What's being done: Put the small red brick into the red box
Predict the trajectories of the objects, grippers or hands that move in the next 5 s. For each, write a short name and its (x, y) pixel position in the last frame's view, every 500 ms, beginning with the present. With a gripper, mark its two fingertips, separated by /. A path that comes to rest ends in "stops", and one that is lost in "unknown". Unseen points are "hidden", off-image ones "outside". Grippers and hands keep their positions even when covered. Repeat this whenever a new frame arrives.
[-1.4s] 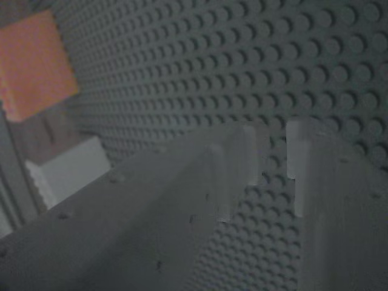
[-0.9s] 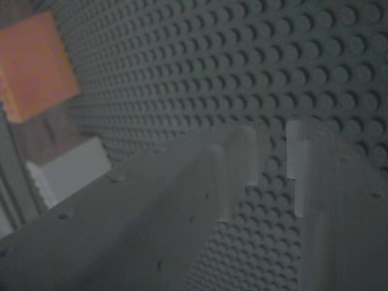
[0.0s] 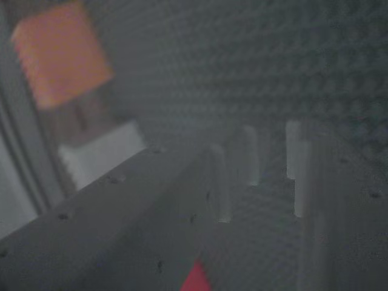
small red brick: hidden hidden hidden (253, 85) (262, 90) (263, 108) (258, 133) (253, 157) (252, 162) (252, 163) (257, 153)
gripper: (264, 132)/(291, 127) (249, 131)/(291, 127) (233, 130)/(291, 127) (220, 128)/(291, 127) (217, 128)/(291, 127) (217, 128)/(291, 127) (219, 128)/(291, 127) (221, 128)/(291, 127) (221, 129)/(291, 127) (221, 129)/(291, 127) (208, 128)/(291, 127)

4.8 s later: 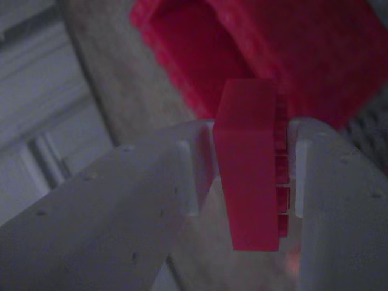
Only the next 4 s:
small red brick: (252, 164) (265, 137) (277, 110) (285, 94) hidden hidden hidden hidden hidden
gripper: (221, 129)/(291, 127) (189, 127)/(291, 127) (156, 126)/(291, 127) (173, 127)/(291, 127) (264, 132)/(291, 127) stops

